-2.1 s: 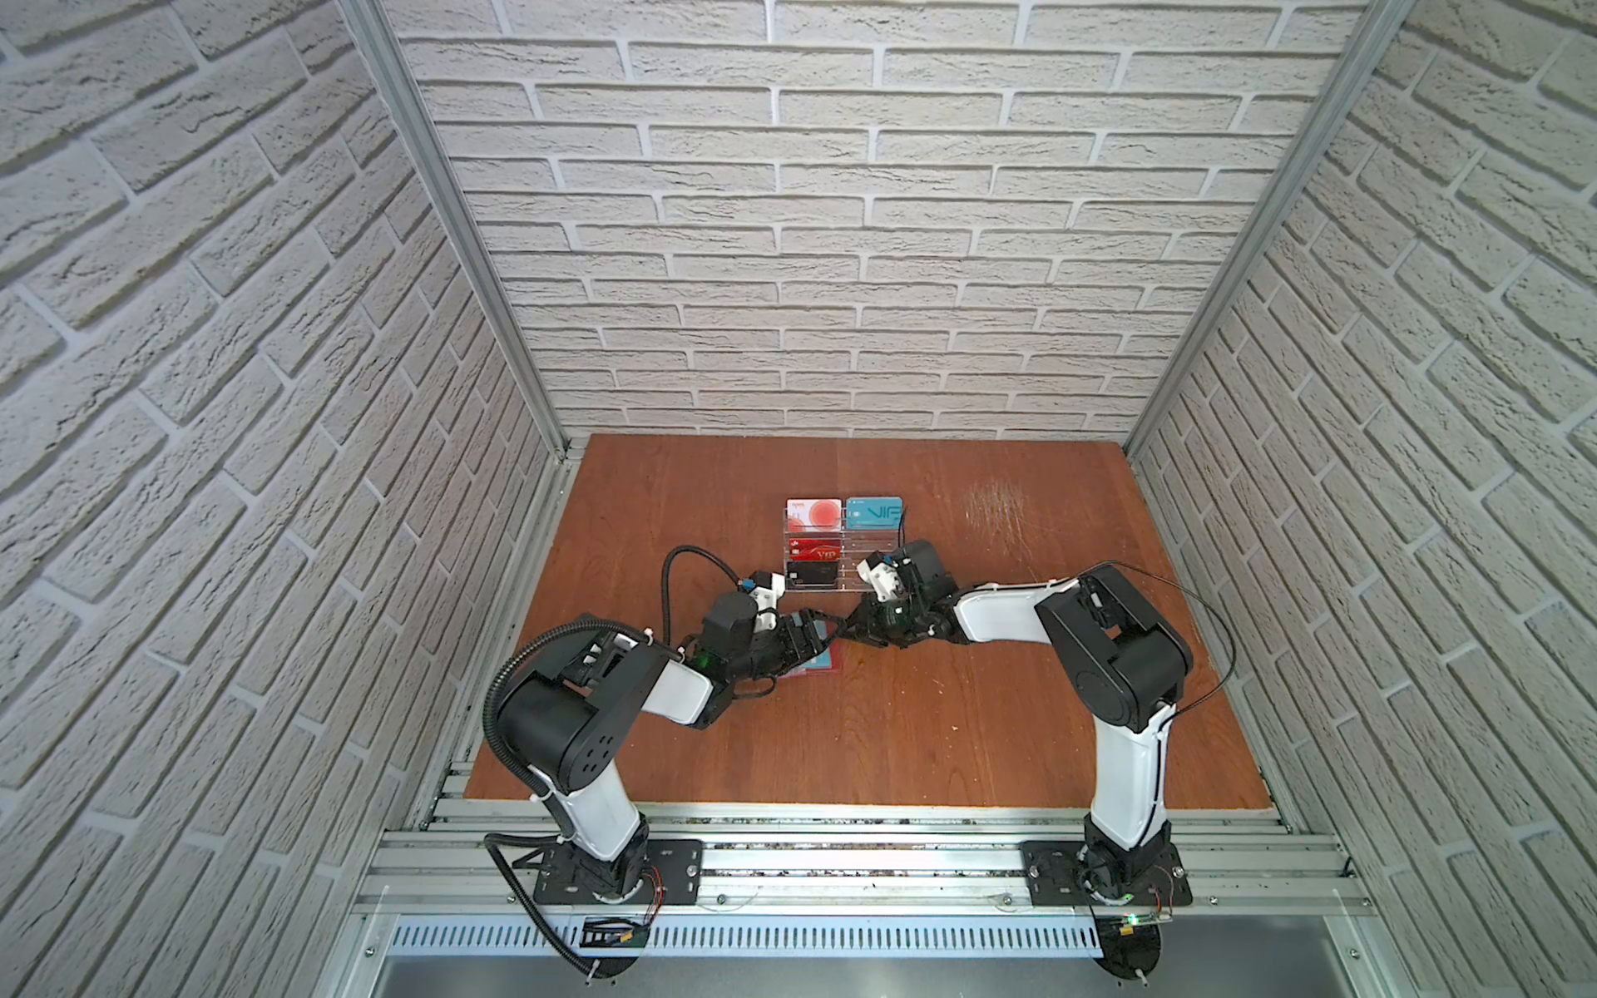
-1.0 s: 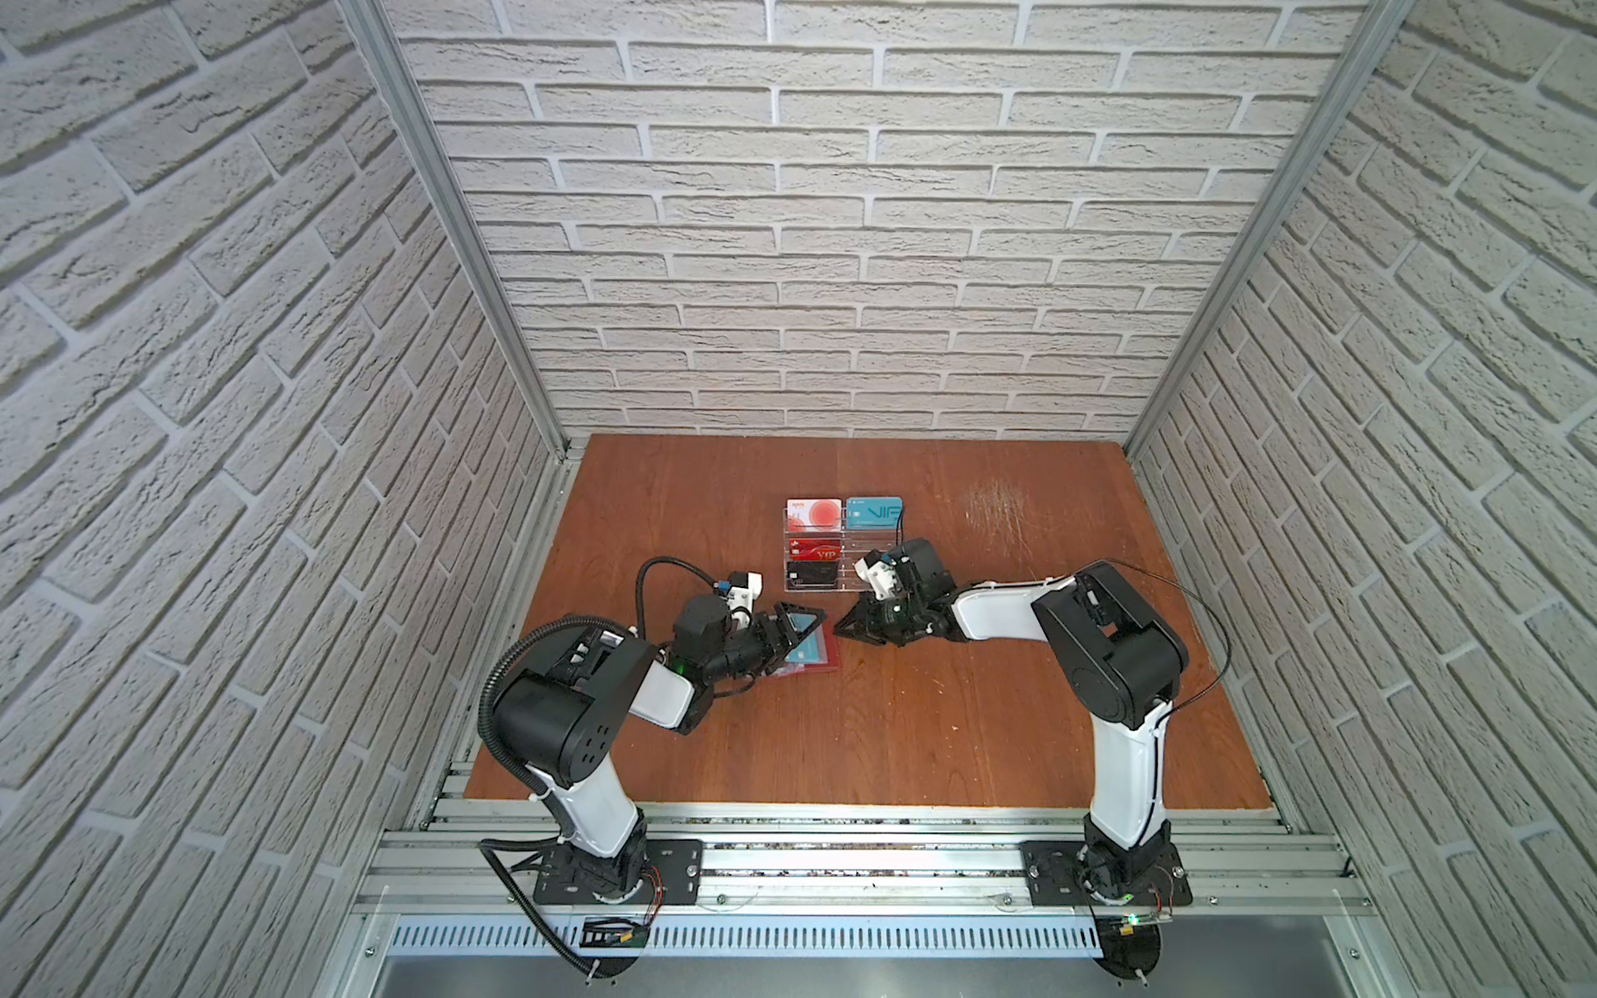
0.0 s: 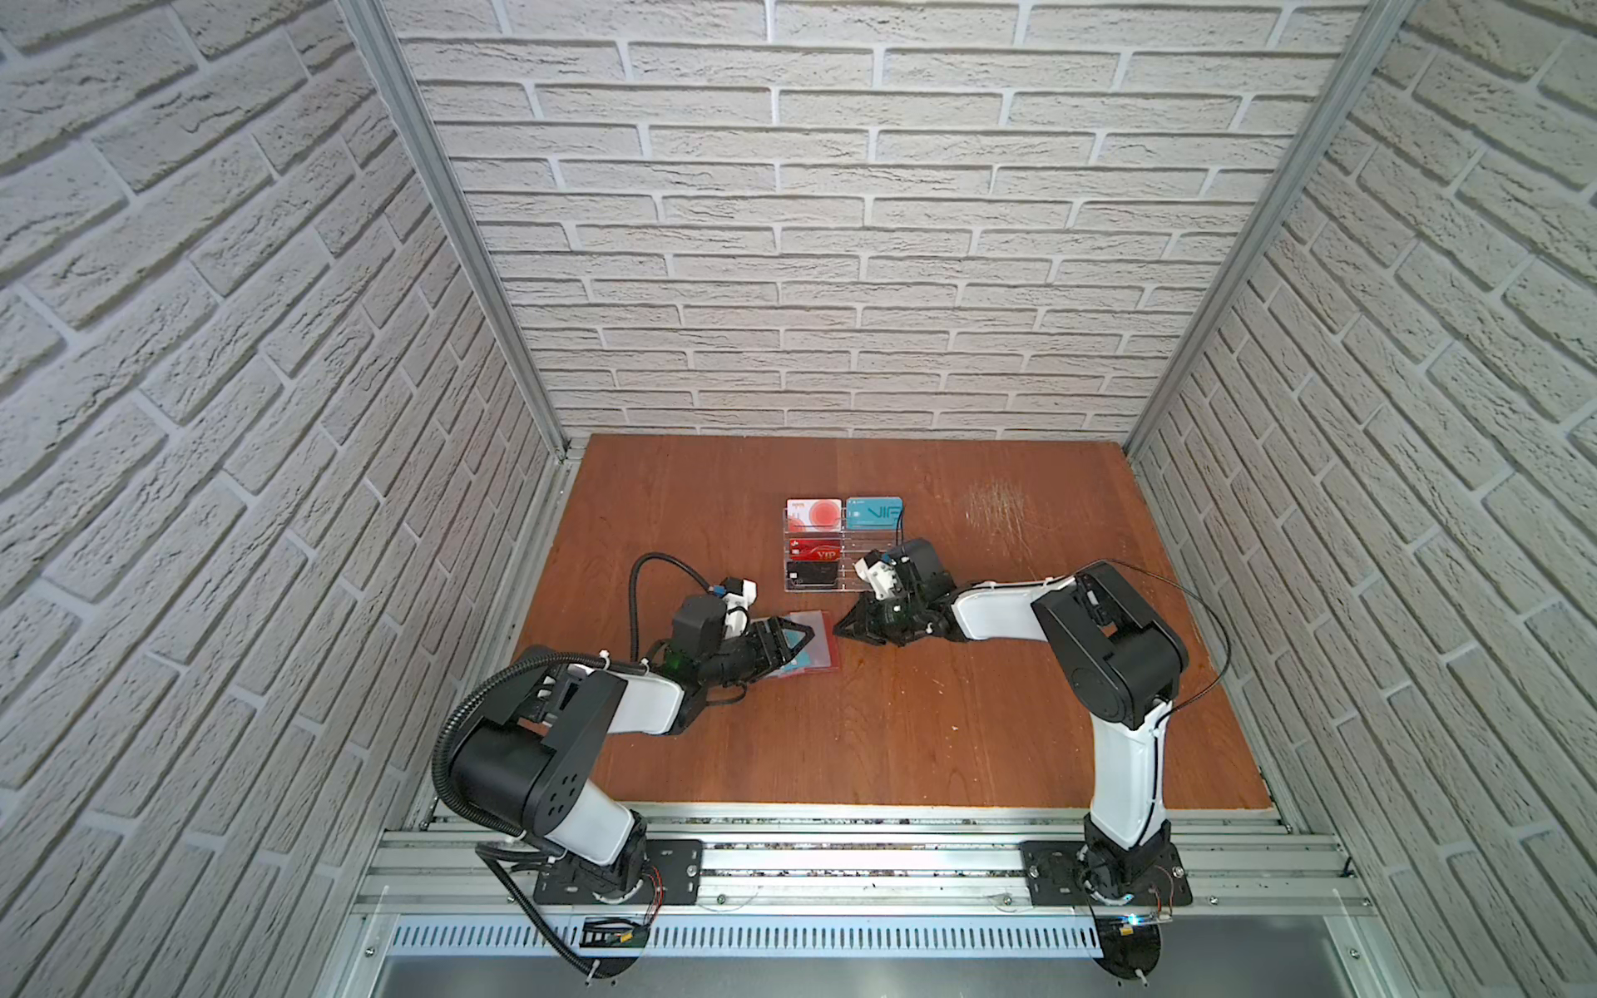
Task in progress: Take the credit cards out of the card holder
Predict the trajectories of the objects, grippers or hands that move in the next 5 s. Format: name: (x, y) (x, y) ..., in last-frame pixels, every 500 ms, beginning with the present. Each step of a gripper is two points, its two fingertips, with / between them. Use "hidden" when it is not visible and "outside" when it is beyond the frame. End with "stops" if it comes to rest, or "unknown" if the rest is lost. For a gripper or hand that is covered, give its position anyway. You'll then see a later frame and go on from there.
teal credit card: (791, 641) (788, 641) (786, 641) (783, 635) (783, 603) hidden hidden (891, 519) hidden (886, 516) hidden
left gripper: (814, 631)/(798, 649) (806, 637)/(795, 650) (799, 642)/(791, 652) (793, 640)/(788, 648) (789, 608)/(785, 617) (803, 571)/(798, 579) (843, 529)/(836, 537) (879, 525)/(871, 533) stops
right gripper: (833, 626)/(838, 634) (833, 626)/(838, 634) (833, 626)/(838, 634) (835, 627)/(840, 635) (842, 631)/(848, 640) (859, 619)/(873, 637) (920, 585)/(935, 624) (933, 589)/(946, 631) stops

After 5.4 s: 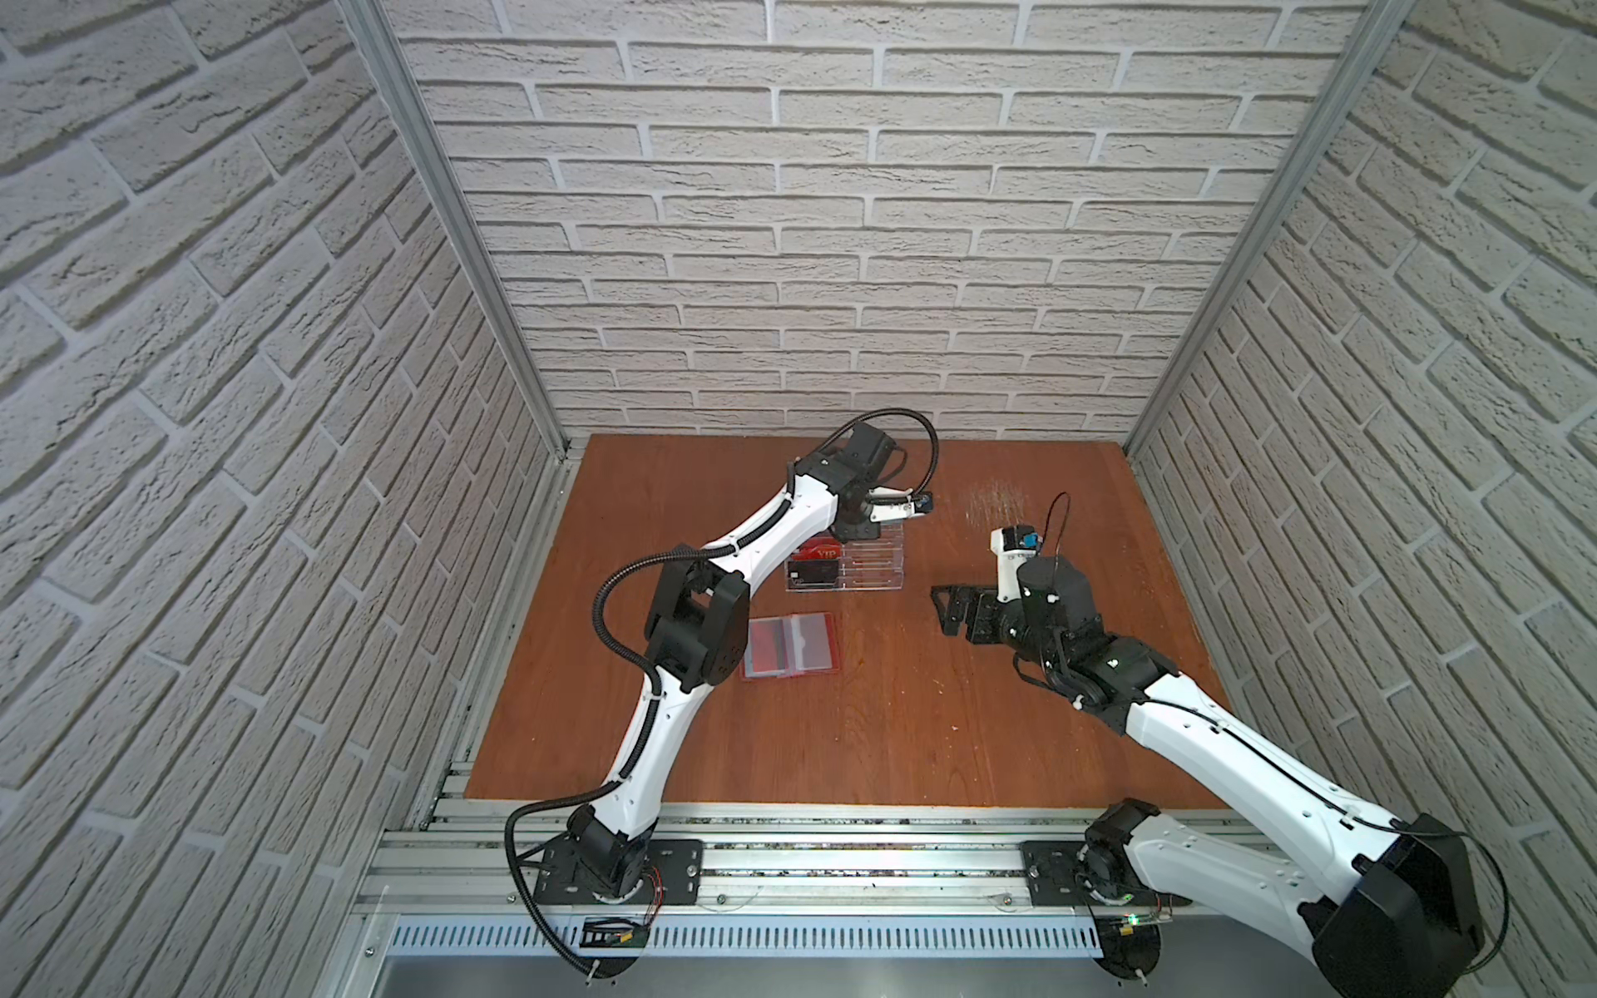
left gripper: (883, 526)/(876, 531) (886, 526)/(877, 533) (888, 528)/(874, 537) (887, 521)/(866, 536) (856, 524)/(839, 555) (813, 557)/(808, 596) (789, 591)/(791, 627) (782, 599)/(784, 634) (779, 593)/(782, 630) (783, 593)/(785, 631) (792, 600)/(793, 640)
right gripper: (933, 589)/(946, 634) (933, 589)/(946, 634) (933, 589)/(946, 634) (933, 589)/(946, 634) (929, 586)/(938, 628) (896, 546)/(902, 585) (868, 514)/(875, 548) (852, 505)/(860, 538) (844, 502)/(852, 532) (846, 499)/(851, 527) (868, 516)/(879, 552)

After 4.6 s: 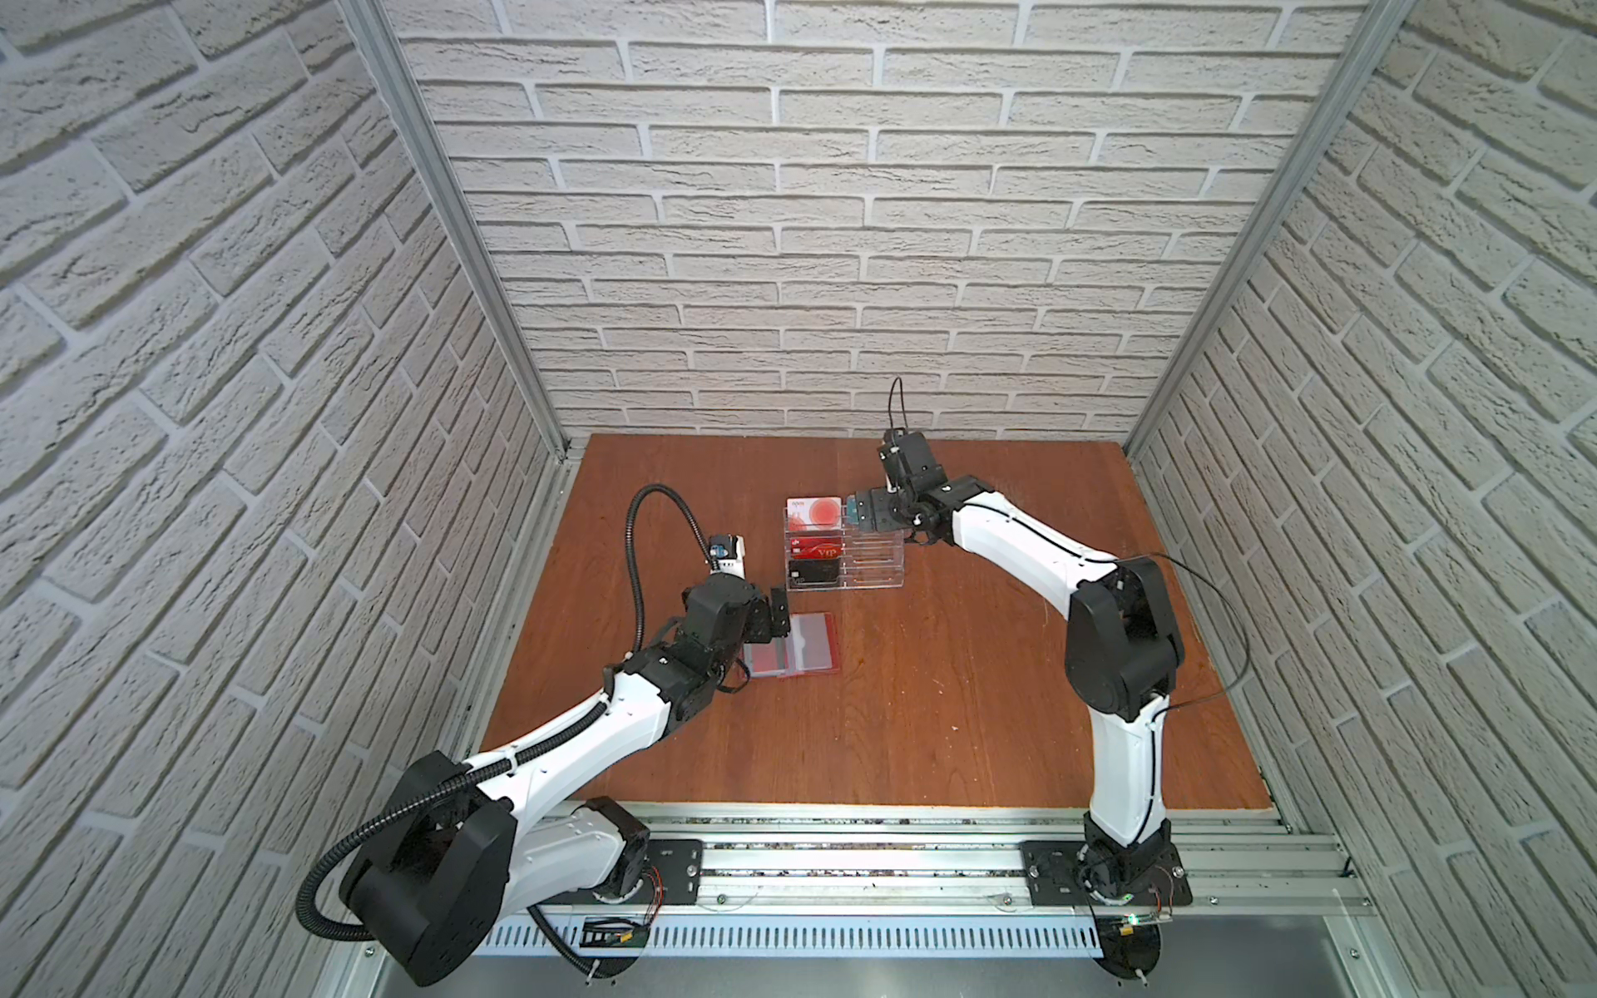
right gripper: (846, 499)/(851, 526) (871, 519)/(883, 556) (850, 583)/(862, 618) (830, 637)/(842, 665) stops

